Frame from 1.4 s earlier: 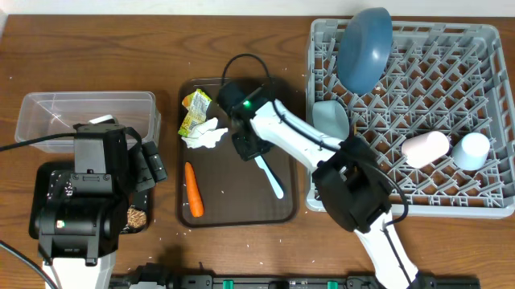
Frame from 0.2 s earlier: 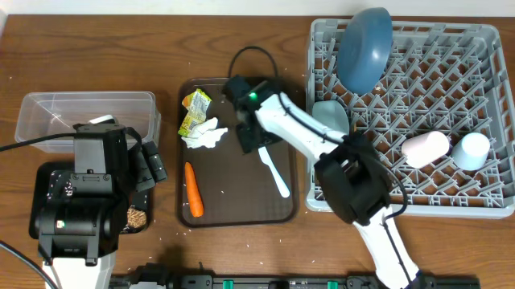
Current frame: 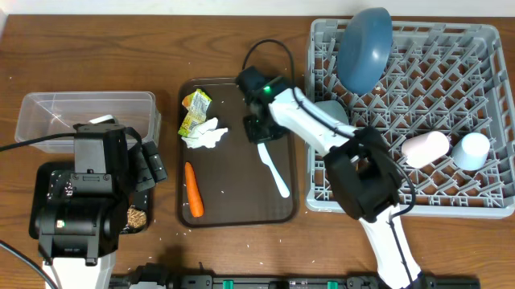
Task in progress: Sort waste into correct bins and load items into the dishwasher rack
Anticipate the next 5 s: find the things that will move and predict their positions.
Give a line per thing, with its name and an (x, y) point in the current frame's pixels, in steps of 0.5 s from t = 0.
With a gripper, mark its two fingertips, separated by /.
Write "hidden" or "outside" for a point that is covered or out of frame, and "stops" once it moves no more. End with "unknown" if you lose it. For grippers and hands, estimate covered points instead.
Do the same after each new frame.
light blue plastic knife: (270, 166) (269, 167) (267, 168) (268, 171) (277, 178) (278, 182) (277, 185) stops
robot's right gripper: (257, 140)/(264, 138) (258, 141)/(258, 141) (259, 144)/(259, 144) (263, 147)/(263, 147) (264, 150)/(268, 148) (263, 149)/(263, 149) (267, 154)/(277, 151) (271, 155)/(273, 155) (273, 165)/(275, 165) (264, 162)/(265, 162) (273, 165)/(279, 163)

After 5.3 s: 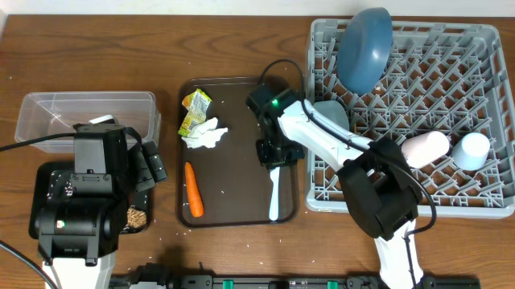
light blue plastic knife: (275, 185) (273, 185) (270, 185) (257, 185) (257, 185) (257, 185) (257, 185) (256, 186) (255, 187) stops
robot's right gripper: (271, 169)/(280, 168) (261, 164)/(267, 164) (256, 159)/(260, 159) (259, 160)/(259, 160) (242, 159)/(252, 156) (241, 163)/(247, 161) (243, 164)/(243, 164) (242, 163)/(243, 163) (236, 169)/(240, 168) (241, 169)/(241, 169) (228, 182)/(237, 171)

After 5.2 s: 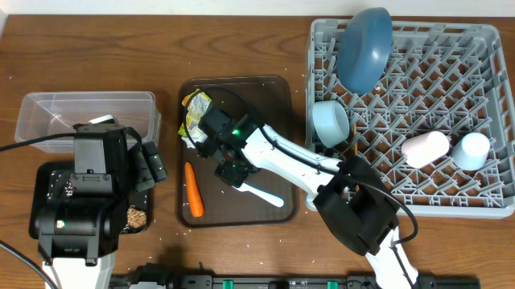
light blue plastic knife: (253, 189) (253, 189) (252, 185) (256, 183) (263, 178) (267, 174) (267, 174) (264, 177) stops
robot's right gripper: (230, 181)/(237, 171) (233, 182)/(234, 180) (232, 179)/(232, 179) (240, 174)/(240, 174) (245, 158)/(245, 158) (242, 165)/(258, 152) (255, 154)/(264, 150) (250, 165)/(252, 164) (252, 169)/(253, 169) (242, 174)/(251, 166) (240, 184)/(242, 181)

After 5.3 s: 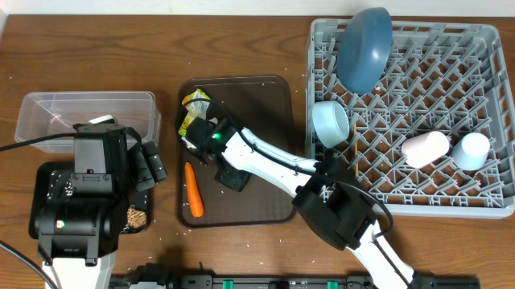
robot's right gripper: (244, 177)/(244, 177) (243, 163)/(246, 159) (249, 145)/(254, 139) (251, 152)/(251, 152) (256, 154)/(256, 154) (252, 146)/(252, 146) (249, 157)/(258, 148) (261, 162)/(261, 162) (262, 160)/(262, 160) (259, 156)/(267, 150) (267, 174)/(277, 166)

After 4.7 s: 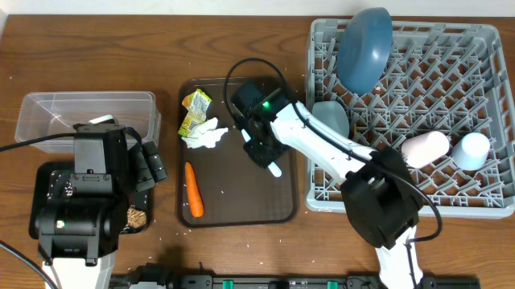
robot's right gripper: (261, 163)/(271, 155) (270, 172)/(276, 167) (276, 172)/(278, 170) (276, 167)/(278, 165) (272, 170)/(283, 160) (280, 175)/(285, 170) (280, 172)/(282, 170) (275, 161)/(278, 158) (270, 172)/(282, 161) (278, 175)/(282, 171) (279, 173)/(281, 171)

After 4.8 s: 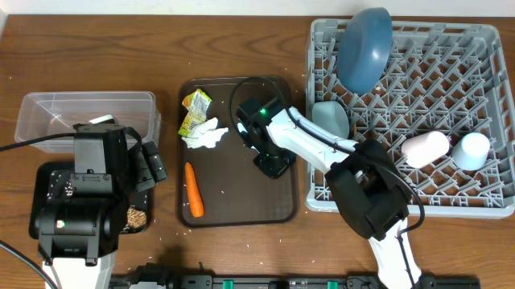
light blue plastic knife: (259, 150) (255, 151) (254, 157) (253, 159) (253, 159) (255, 160) (267, 142) (323, 129) (363, 147) (369, 176) (369, 181)
robot's right gripper: (278, 173)/(281, 171) (276, 165)/(278, 164) (265, 156)/(275, 148) (248, 162)/(261, 155) (251, 163)/(254, 162) (254, 162)/(255, 162) (261, 150)/(262, 150) (335, 123)/(337, 123) (364, 151)/(366, 152) (374, 155)/(378, 156) (337, 142)/(346, 141)

